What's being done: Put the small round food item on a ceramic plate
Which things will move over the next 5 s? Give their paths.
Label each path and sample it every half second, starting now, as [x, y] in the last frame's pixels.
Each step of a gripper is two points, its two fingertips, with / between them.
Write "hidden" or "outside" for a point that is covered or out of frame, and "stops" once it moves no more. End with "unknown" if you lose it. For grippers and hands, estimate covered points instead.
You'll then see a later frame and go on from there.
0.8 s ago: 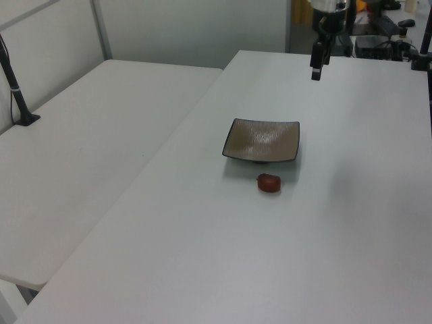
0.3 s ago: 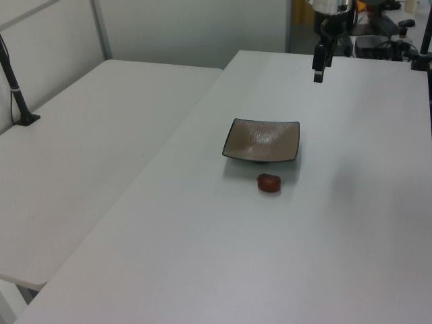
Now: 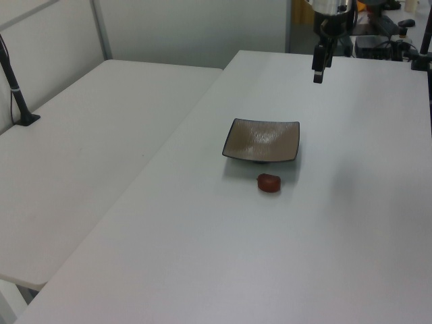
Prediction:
gripper: [326, 67]/[317, 82] [321, 71]/[311, 84] [300, 95]/[289, 108] [287, 126]/[276, 141] [284, 147]/[275, 165] [281, 160]/[272, 179] [279, 166]/[271, 185] [277, 171]/[269, 190] [277, 174]/[270, 194] [277, 176]/[270, 196] [277, 178]/[271, 199]

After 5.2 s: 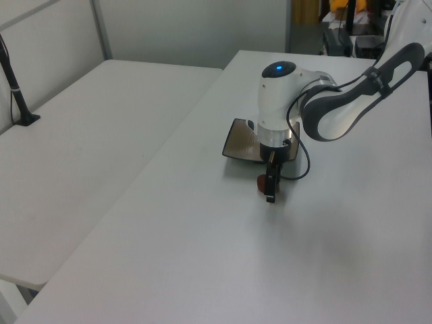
small round reddish-brown food item: [268, 184] [264, 189] [263, 188] [254, 174] [250, 148] [264, 122] [279, 136] stops
gripper: [275, 181]/[270, 200] [270, 187]/[267, 197] [269, 190]/[268, 194] [258, 177]/[257, 180] [253, 152]/[251, 154] [267, 123]/[265, 125] [272, 120]/[261, 133] [277, 107]/[262, 124] [311, 91]/[308, 110] [338, 70]/[333, 85] [336, 65]/[330, 79]

